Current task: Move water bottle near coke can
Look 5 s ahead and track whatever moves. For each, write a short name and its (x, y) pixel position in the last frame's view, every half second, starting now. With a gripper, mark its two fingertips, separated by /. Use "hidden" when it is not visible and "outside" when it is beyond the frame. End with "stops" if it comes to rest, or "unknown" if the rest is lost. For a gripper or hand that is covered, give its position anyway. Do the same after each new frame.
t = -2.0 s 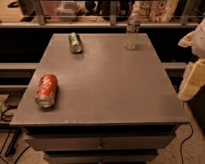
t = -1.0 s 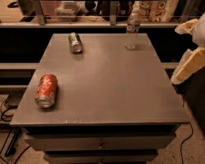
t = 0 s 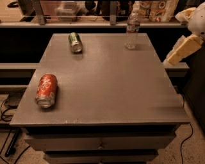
robot gripper: (166, 64)/(176, 17) (154, 57)/(170, 17) (147, 53)/(165, 19) (141, 51)/(160, 23) (136, 49)/(156, 24) (132, 48)/(152, 23) (129, 47)/(148, 23) (133, 49)/(153, 25) (133, 49)/(153, 26) (131, 47)/(152, 27) (125, 46)/(147, 29)

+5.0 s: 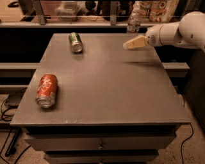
clear plastic water bottle: (133, 29) (133, 29) (131, 28) (129, 27) (127, 27) (124, 26) (121, 26) (104, 33) (88, 44) (71, 54) (64, 60)
robot gripper: (125, 46)/(147, 29) (121, 42)/(142, 27) (120, 38)/(137, 25) (120, 34)/(133, 23) (120, 30)/(129, 20) (117, 30)/(125, 20) (113, 30)/(122, 19) (98, 39)/(106, 25) (82, 50)/(90, 35) (66, 61)/(73, 45) (59, 67)/(66, 50)

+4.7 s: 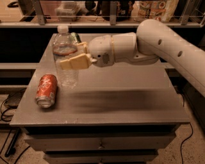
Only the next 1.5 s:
clear plastic water bottle: (66, 58) (63, 60) (60, 63) (58, 64)
robot gripper: (61, 65)/(68, 49) (58, 68)/(65, 51) (56, 71)/(62, 53) (54, 73)/(60, 55)

